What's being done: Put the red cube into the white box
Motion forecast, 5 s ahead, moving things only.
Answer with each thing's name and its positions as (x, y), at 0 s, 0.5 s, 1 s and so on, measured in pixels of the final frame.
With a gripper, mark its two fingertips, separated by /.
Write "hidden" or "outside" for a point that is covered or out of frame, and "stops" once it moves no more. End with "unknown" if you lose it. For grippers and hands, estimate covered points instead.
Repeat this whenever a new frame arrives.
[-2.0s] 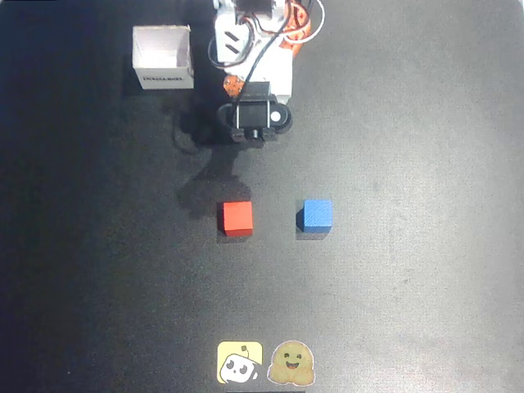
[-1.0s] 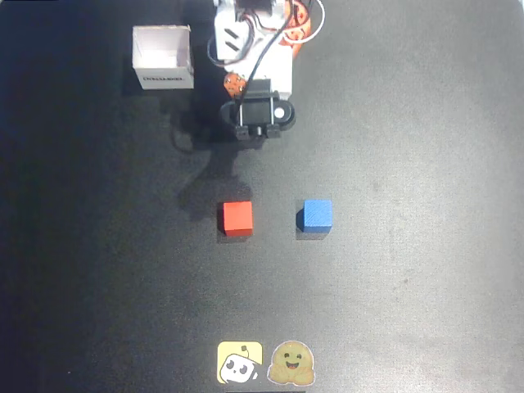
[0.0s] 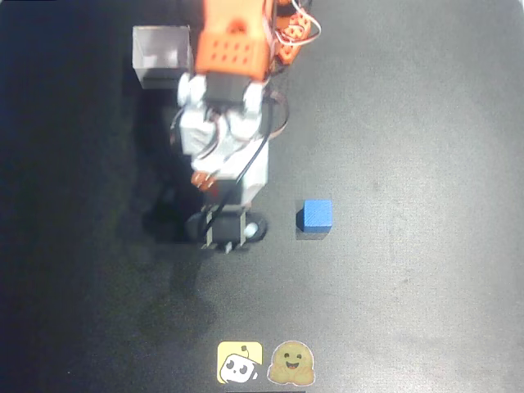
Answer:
red cube: (237, 219) (237, 219) (237, 219) (233, 213) (213, 185) (192, 157) (159, 99) (140, 45) (152, 45) (152, 48) (171, 56)
orange and white gripper: (219, 211)/(242, 212) (204, 227)/(243, 223) (220, 227)/(258, 223) (219, 218)/(252, 218) (199, 186)/(229, 192) (180, 155)/(206, 167) (150, 92)/(170, 110) (134, 38)/(141, 56) (143, 39)/(154, 55) (137, 41)/(156, 53) (134, 47)/(155, 62)

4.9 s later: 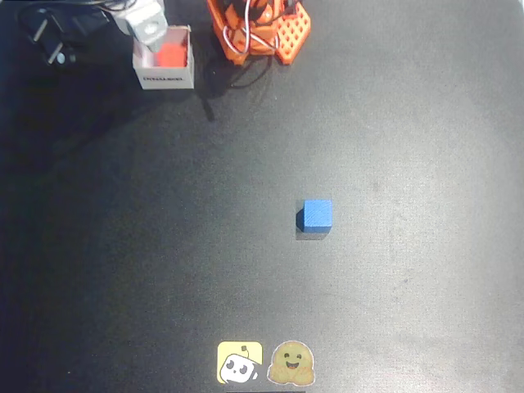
red cube: (171, 56) hidden (155, 53) stops
orange and white gripper: (133, 34)/(156, 52) (141, 96)/(152, 103) (234, 183)/(243, 183) (273, 173)/(281, 172) (273, 162)/(281, 162) (269, 155)/(277, 156) (266, 147)/(274, 147) (262, 143)/(270, 143) stops

